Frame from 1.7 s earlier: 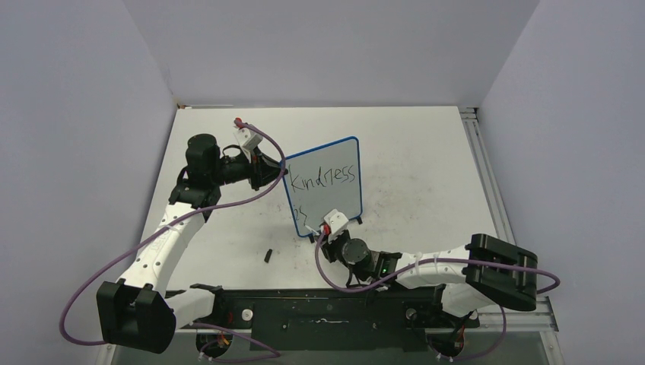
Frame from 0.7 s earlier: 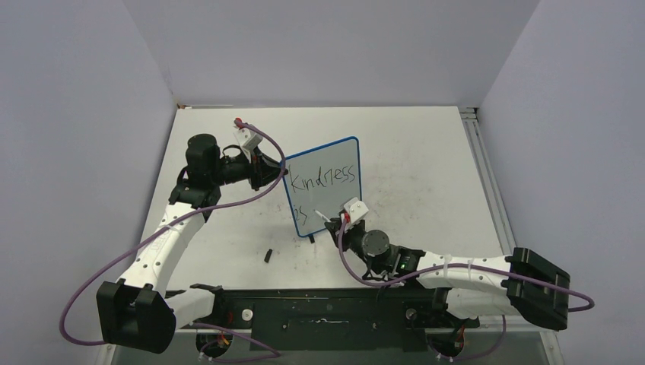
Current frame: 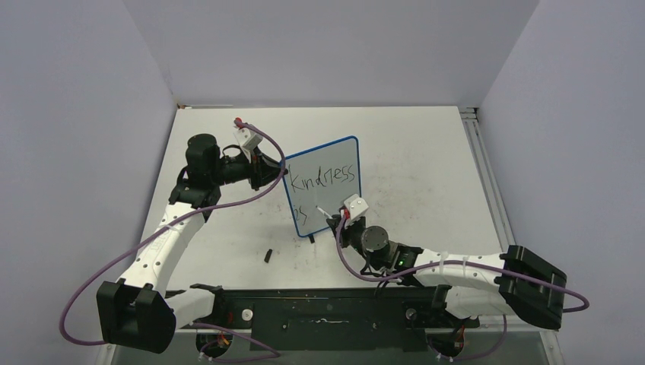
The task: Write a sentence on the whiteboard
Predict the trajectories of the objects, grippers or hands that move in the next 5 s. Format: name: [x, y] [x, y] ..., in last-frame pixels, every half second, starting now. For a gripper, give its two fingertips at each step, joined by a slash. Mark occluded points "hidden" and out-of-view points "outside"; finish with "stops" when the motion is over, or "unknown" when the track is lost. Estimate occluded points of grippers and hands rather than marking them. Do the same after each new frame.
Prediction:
white marker pen: [330, 217] [330, 221] [331, 225] [332, 219] [335, 221] [336, 215] [338, 216] [341, 220] stops
robot's right gripper: [329, 218]/[333, 215] [330, 224]/[334, 221] [330, 225]/[334, 222] [331, 218]/[335, 216] [334, 223]/[338, 221] [335, 217]/[339, 215] [335, 213]/[339, 211] [340, 223]/[343, 221] [344, 217]/[348, 215] stops

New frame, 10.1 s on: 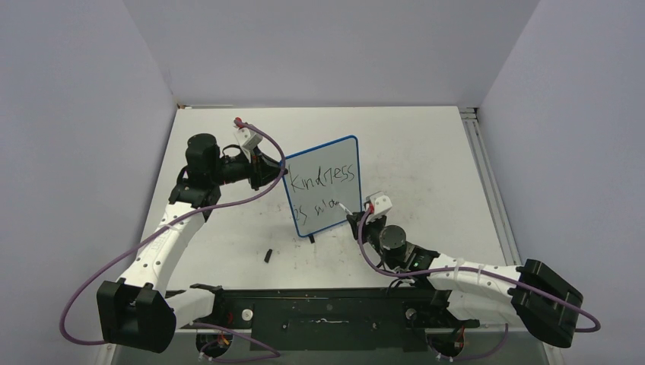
white marker pen: [351, 215] [353, 212] [355, 217] [352, 228] [354, 211] [356, 210] stops
robot's right gripper: [349, 214]/[353, 212] [351, 211]/[355, 209] [353, 216]/[357, 215] [349, 227]/[353, 225] [352, 212]/[356, 210] [354, 210]/[358, 209] [354, 211]/[358, 210] [357, 212]/[361, 211] [357, 209]/[361, 208] [355, 207]/[359, 206] [358, 203]/[362, 202]

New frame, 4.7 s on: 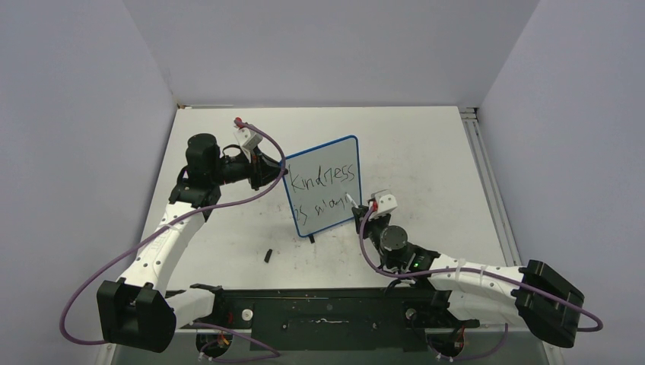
white marker pen: [356, 207] [359, 206] [361, 205] [360, 208] [362, 213] [365, 212] [368, 210] [371, 208] [374, 207] [378, 204] [383, 201]
robot's left gripper: [286, 168]/[288, 170] [286, 168]/[288, 170] [286, 168]/[288, 170] [286, 168]/[288, 170] [286, 168]/[288, 170] [287, 168]/[288, 170] [285, 174]/[289, 180] [279, 171]/[292, 189] [267, 190]/[285, 205] [254, 227]/[276, 224] [258, 250]/[276, 247]
robot's right gripper: [355, 207]/[359, 205] [359, 206]/[363, 204] [362, 205]/[366, 204] [359, 208]/[363, 207] [359, 214]/[363, 213] [363, 214]/[368, 213] [367, 209]/[371, 208] [370, 208]/[374, 207] [372, 209]/[376, 208] [377, 203]/[382, 202] [382, 202]/[387, 201]

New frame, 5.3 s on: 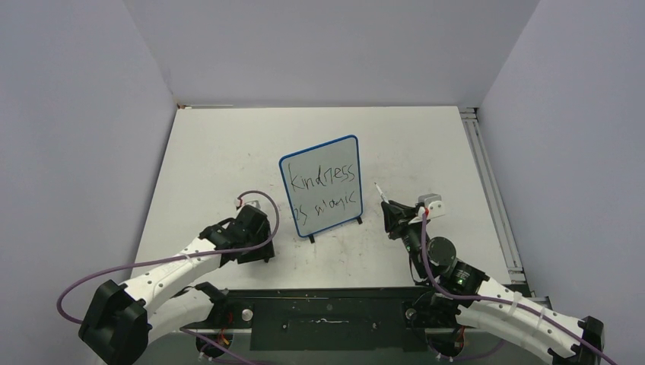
white marker pen: [385, 201] [384, 202] [382, 203] [380, 201] [353, 206] [333, 212] [328, 229] [327, 241] [326, 244] stops
black marker cap: [268, 256] [268, 256] [266, 253] [262, 240] [249, 234] [263, 234] [292, 244] [299, 252] stops
robot's left gripper: [255, 256]/[272, 253] [257, 256]/[269, 254] [262, 255]/[268, 254] [262, 247]/[264, 247] [239, 206]/[241, 206] [268, 221]/[270, 223] [292, 244]/[293, 246] [299, 252]/[300, 254] stops
robot's right gripper: [383, 202]/[387, 201] [383, 203]/[387, 202] [380, 204]/[385, 203] [380, 204]/[385, 203] [355, 206]/[359, 203] [331, 218]/[333, 214] [330, 227]/[332, 224] [330, 239]/[331, 236] [329, 243]/[330, 240] [327, 242]/[328, 240] [325, 246]/[326, 243]

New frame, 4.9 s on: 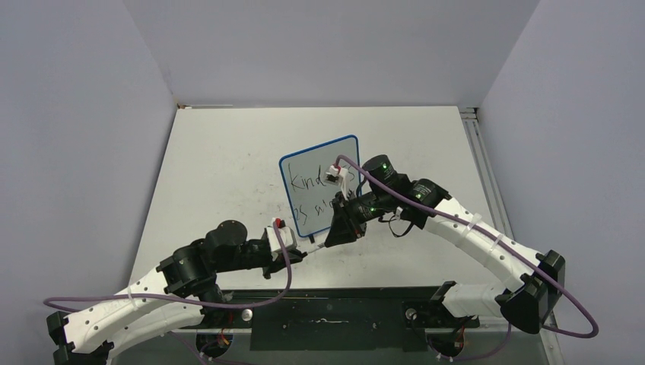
white marker pen: [322, 246] [317, 252] [312, 258] [309, 262] [309, 266] [317, 244] [319, 228] [319, 225] [320, 221] [321, 218] [319, 213]
black marker cap: [301, 255] [299, 261] [296, 267] [293, 270] [293, 272] [299, 243] [299, 225] [299, 221] [299, 216] [300, 213] [298, 207]
robot's left gripper: [302, 255]/[302, 257] [301, 259]/[302, 261] [295, 265]/[296, 267] [293, 267]/[294, 270] [293, 242]/[298, 259] [282, 218]/[300, 234] [282, 204]/[297, 210] [293, 202]/[299, 204] [297, 201]/[301, 203] stops
robot's right gripper: [326, 244]/[326, 242] [317, 254]/[318, 251] [310, 261]/[311, 258] [307, 263]/[308, 261] [312, 271]/[313, 269] [321, 246]/[321, 244] [322, 229]/[322, 226] [320, 224]/[320, 221] [321, 222]/[321, 219] [322, 219]/[322, 216] [319, 215]/[319, 212]

